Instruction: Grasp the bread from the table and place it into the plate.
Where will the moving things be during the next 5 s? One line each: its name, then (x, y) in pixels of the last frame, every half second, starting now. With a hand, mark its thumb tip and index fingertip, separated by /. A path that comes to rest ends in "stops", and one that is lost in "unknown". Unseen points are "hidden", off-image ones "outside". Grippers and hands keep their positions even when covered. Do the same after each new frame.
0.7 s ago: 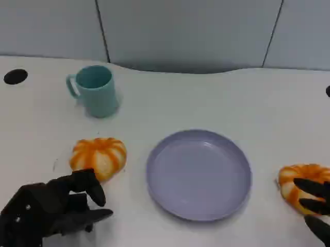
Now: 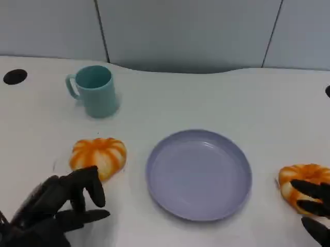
orange striped bread: (98, 159) (98, 159) (98, 159) (98, 159) (98, 159) (96, 157) (94, 151) (95, 152) (100, 145) (111, 127) (155, 136)
left robot hand: (109, 213)/(102, 206) (99, 205)/(108, 175) (90, 197)/(114, 144) (96, 176)/(116, 125) (97, 176)/(113, 134) (95, 176)/(113, 136) (95, 172)/(109, 132) (97, 170)/(107, 136) (103, 161)/(110, 131) (114, 146)/(118, 115) (153, 157)/(163, 124)
right robot hand: (302, 219)/(290, 182) (298, 218)/(287, 181) (294, 218)/(284, 181) (294, 217)/(283, 180) (295, 217)/(284, 180) (297, 216)/(285, 179) (299, 216)/(287, 178) (299, 216)/(288, 177) (299, 215)/(288, 175) (298, 213)/(287, 174) (298, 213)/(287, 174)

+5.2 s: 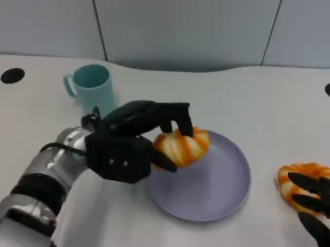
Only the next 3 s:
orange striped bread: (180, 148) (190, 158) (195, 167) (192, 176) (190, 185) stops
left robot hand: (176, 169)/(189, 136) (179, 176)/(201, 151) (177, 177)/(209, 153) (169, 168)/(210, 133) (161, 159)/(211, 113) (119, 168)/(156, 115) (98, 189)/(119, 148)
right robot hand: (298, 213)/(287, 174) (294, 214)/(284, 174) (291, 214)/(282, 174) (290, 214)/(282, 174) (290, 214)/(282, 174) (293, 213)/(284, 174) (296, 213)/(286, 175)

